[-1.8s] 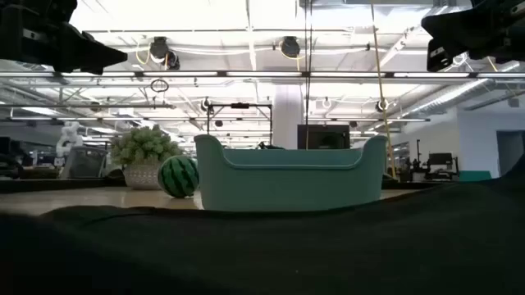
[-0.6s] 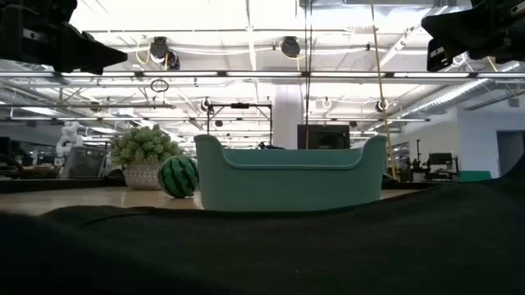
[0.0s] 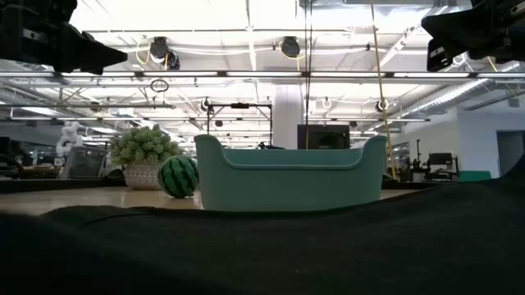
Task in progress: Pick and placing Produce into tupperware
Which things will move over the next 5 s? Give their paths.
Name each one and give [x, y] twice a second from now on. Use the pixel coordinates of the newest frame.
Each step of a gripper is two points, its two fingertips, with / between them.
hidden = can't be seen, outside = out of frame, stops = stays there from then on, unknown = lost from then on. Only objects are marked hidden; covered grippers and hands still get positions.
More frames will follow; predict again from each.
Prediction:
robot's left gripper: [127, 57]/[126, 57] [127, 57]/[126, 57] [127, 57]/[126, 57] [127, 57]/[126, 57] [127, 57]/[126, 57] [127, 58]/[126, 57] [127, 57]/[126, 57] [127, 58]/[126, 57] [127, 58]/[126, 57] [128, 55]/[126, 54] [129, 34]/[128, 33]

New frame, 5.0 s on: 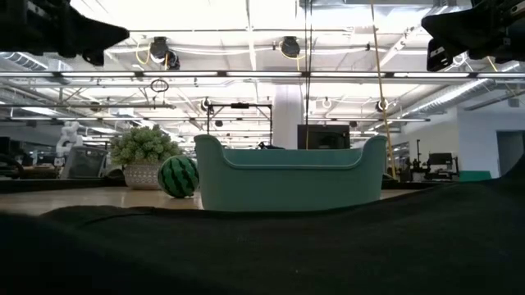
robot's left gripper: [129, 34]/[128, 33] [133, 35]/[133, 34] [133, 36]/[132, 35] [135, 33]/[135, 32] [144, 9]/[143, 8] outside [202, 3]/[202, 2] outside outside [217, 20]/[217, 19] [192, 58]/[192, 58]

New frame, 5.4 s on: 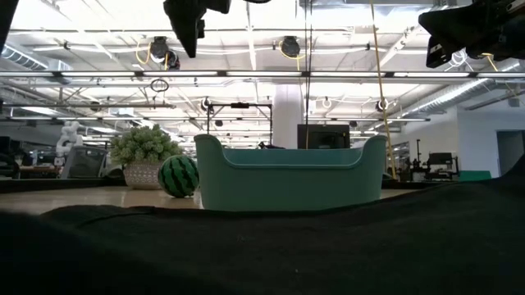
robot's left gripper: [193, 58]/[193, 58] [195, 59]/[195, 58] [202, 53]/[202, 53] [206, 54]/[204, 47] [205, 62]/[198, 38] [213, 68]/[205, 48] [208, 119]/[192, 112] [207, 143]/[194, 138] [196, 128]/[193, 124] [188, 148]/[185, 144] [192, 157]/[189, 158]

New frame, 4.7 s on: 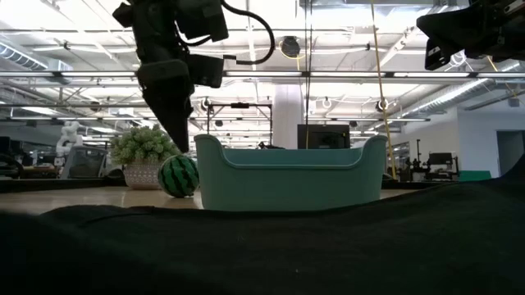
small striped toy watermelon: [179, 177] [179, 177] [179, 177] [179, 177] [179, 177] [188, 153] [200, 123] [212, 92] [227, 56] [236, 41] [257, 40]
robot's left gripper: [191, 153]/[187, 150] [189, 164]/[186, 166] [193, 170]/[190, 172] [189, 178]/[184, 184] [190, 181]/[184, 186] [190, 182]/[185, 184] [201, 155]/[194, 155] [222, 98]/[215, 90] [233, 65]/[231, 53] [243, 53]/[241, 40] [265, 48]/[257, 36]

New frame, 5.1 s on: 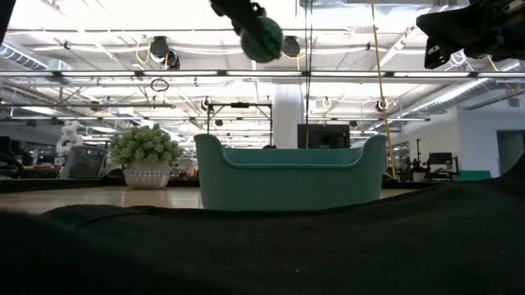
small striped toy watermelon: [262, 40] [284, 52] [285, 34] [291, 84] [283, 95] [278, 107] [277, 124] [277, 137] [278, 137] [279, 139] [279, 143]
robot's left gripper: [271, 51]/[261, 38] [297, 62]/[280, 49] [305, 47]/[273, 39] [315, 105]/[275, 105] [308, 104]/[257, 112] [308, 112]/[251, 120] [309, 128]/[250, 138] [307, 144]/[248, 152] [307, 144]/[247, 150] [309, 143]/[251, 149] [310, 161]/[252, 169]
robot's right gripper: [417, 23]/[416, 23] [412, 25]/[412, 25] [411, 25]/[411, 25] [410, 27]/[410, 27] [410, 27]/[410, 27] [408, 30]/[408, 30] [406, 35]/[406, 35] stops

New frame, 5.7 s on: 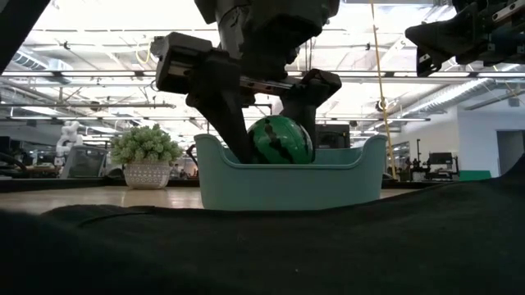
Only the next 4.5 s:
small striped toy watermelon: [280, 147] [285, 156] [276, 169] [277, 169] [276, 169] [260, 170] [267, 170] [273, 170] [271, 170] [258, 170]
robot's left gripper: [307, 158]/[249, 159] [314, 164]/[256, 173] [305, 175]/[252, 185] [310, 174]/[249, 181] [307, 164]/[246, 169] [317, 115]/[265, 115] [321, 95]/[297, 93] [306, 95]/[305, 95] [324, 127]/[324, 127] [295, 151]/[295, 151]

